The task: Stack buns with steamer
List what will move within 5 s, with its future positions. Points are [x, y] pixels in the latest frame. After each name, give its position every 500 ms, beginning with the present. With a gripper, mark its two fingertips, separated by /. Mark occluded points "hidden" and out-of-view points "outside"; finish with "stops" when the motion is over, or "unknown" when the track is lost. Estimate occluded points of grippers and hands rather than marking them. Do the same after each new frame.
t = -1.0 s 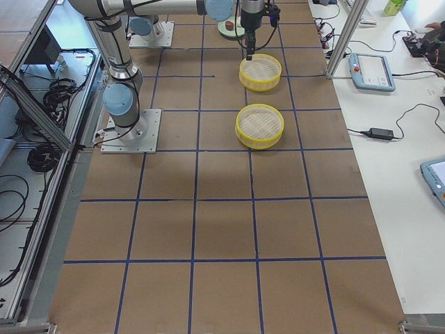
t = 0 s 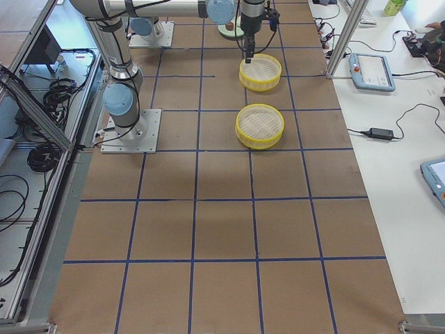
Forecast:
yellow steamer tray: [259, 126] [259, 126] [259, 126] [259, 126] [259, 126] [259, 126] [260, 125] [262, 123] [267, 118] [271, 90] [273, 65]
white bun: [240, 24] hidden hidden hidden [241, 24] [252, 22] [259, 40] hidden hidden hidden hidden
left gripper: outside outside outside outside [243, 22]/[243, 19] [254, 21]/[254, 18] [260, 39]/[261, 35] [264, 48]/[262, 44] [264, 48]/[261, 43] outside outside
right gripper: [248, 63]/[250, 58] [254, 82]/[257, 76] [260, 101]/[264, 95] [264, 123]/[267, 116] [267, 144]/[270, 137] [264, 147]/[268, 141] [264, 145]/[266, 141] [266, 142]/[268, 139] [271, 136]/[272, 134] [268, 105]/[269, 102] [264, 77]/[265, 74]

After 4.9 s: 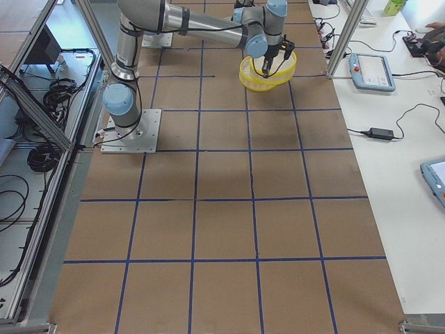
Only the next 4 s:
yellow steamer tray: [274, 65] [267, 62] [265, 61] stops
right gripper: [265, 77]/[266, 74] [258, 74]/[260, 71] [256, 74]/[258, 71] [255, 75]/[256, 72] [254, 75]/[255, 72] [255, 78]/[258, 72] [257, 74]/[259, 68] [249, 64]/[251, 59] [238, 55]/[241, 49]

